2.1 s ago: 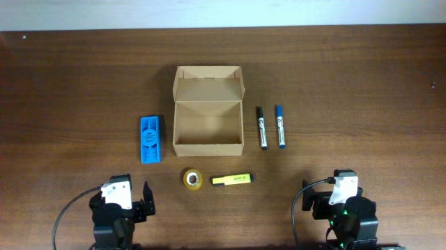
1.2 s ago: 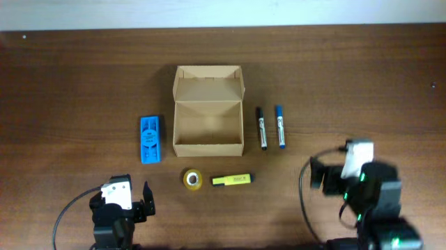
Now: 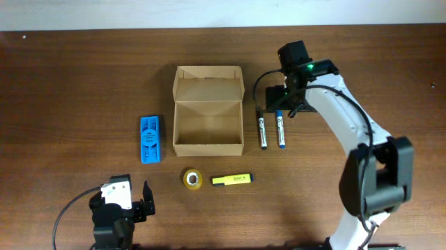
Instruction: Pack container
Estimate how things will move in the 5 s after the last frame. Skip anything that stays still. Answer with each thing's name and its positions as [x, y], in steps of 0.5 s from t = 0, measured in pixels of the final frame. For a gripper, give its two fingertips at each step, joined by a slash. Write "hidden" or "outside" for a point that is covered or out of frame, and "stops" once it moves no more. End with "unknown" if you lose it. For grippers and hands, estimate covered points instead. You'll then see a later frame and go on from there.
blue-capped marker: [280, 126] [280, 126] [280, 126] [285, 126] [286, 113] [250, 94] [202, 140] [216, 127] stops
robot's right gripper: [273, 106]/[306, 105] [265, 115]/[295, 116] [274, 128]/[295, 129] [284, 128]/[286, 128] [284, 115]/[286, 115] [246, 98]/[247, 97] [199, 122]/[202, 116] [197, 129]/[212, 108] [261, 101]/[294, 92] [265, 124]/[295, 125] [260, 127]/[285, 129]

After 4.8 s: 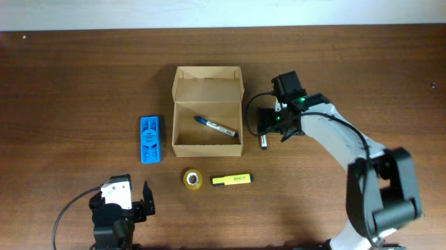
black-capped marker: [262, 128] [262, 128] [266, 127] [268, 111] [268, 99] hidden hidden [203, 137] stops
robot's right gripper: [260, 125]/[288, 126] [259, 130]/[281, 131] [267, 132]/[267, 132] [267, 125]/[268, 125] [263, 95]/[264, 95] [205, 121]/[207, 118] [207, 136]/[209, 133] [202, 139]/[214, 120] [208, 132]/[225, 99] [254, 168]/[270, 130] [243, 214]/[248, 175]

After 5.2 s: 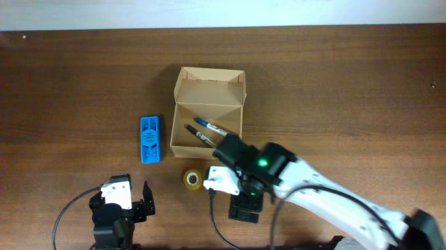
yellow highlighter: hidden hidden hidden hidden [232, 180] [232, 179] [231, 191] [227, 203] [225, 208] [223, 206] hidden
robot's right gripper: [236, 217]/[240, 181] [228, 210]/[232, 176] [224, 201]/[228, 169] [228, 192]/[233, 167] [227, 190]/[232, 170] [228, 184]/[230, 176] [227, 202]/[230, 194] [213, 211]/[217, 199] [218, 214]/[222, 202] [219, 208]/[220, 204] [200, 192]/[202, 188]

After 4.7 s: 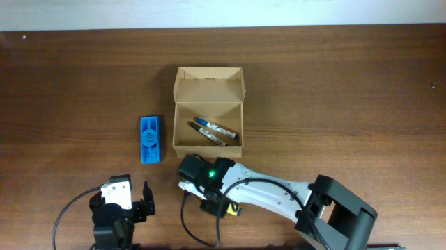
black-capped marker: [207, 133] [207, 133] hidden hidden [198, 141] stops
yellow highlighter: [222, 205] hidden hidden hidden hidden [208, 138] stops
robot's left gripper: [109, 189]/[145, 183] [109, 189]/[145, 183] [109, 189]/[145, 183] [109, 189]/[145, 183] [109, 189]/[145, 183] [109, 189]/[145, 183] [109, 189]/[145, 183] [109, 189]/[145, 183] [109, 189]/[145, 183] [104, 182]/[143, 177] [113, 137]/[151, 137]
robot's right gripper: [216, 206]/[218, 202] [191, 175]/[193, 172] [203, 118]/[205, 115] [210, 120]/[212, 117] [206, 132]/[214, 118] [207, 126]/[230, 96] [276, 134]/[314, 105] [306, 182]/[346, 159] stops

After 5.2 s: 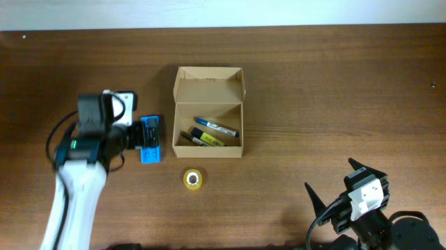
blue plastic eraser: [150, 140] [150, 140] [150, 140] [148, 141] [150, 139] [168, 123] [186, 108] [198, 112] [206, 123] [206, 129] [206, 129]
robot's left gripper: [124, 129]/[159, 128] [132, 120]/[163, 113] [136, 136]/[165, 129] [138, 143]/[160, 139] [141, 141]/[155, 139] [136, 111]/[151, 109] [164, 91]/[180, 93] [195, 109]/[209, 119] [200, 113]/[211, 125] [203, 112]/[217, 128] [181, 118]/[212, 127]

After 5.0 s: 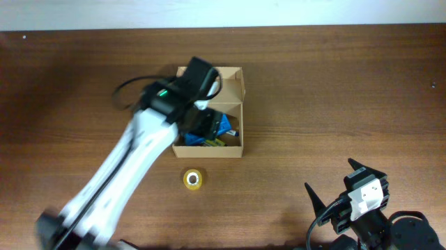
robot's left gripper: [181, 118]/[212, 127] [186, 181]/[218, 178] [190, 201]/[213, 178] [188, 209]/[202, 177] [184, 209]/[194, 178] [185, 210]/[193, 184] [190, 199]/[196, 179] [196, 188]/[200, 173] [197, 185]/[200, 173] [195, 188]/[196, 182] [193, 188]/[194, 185]

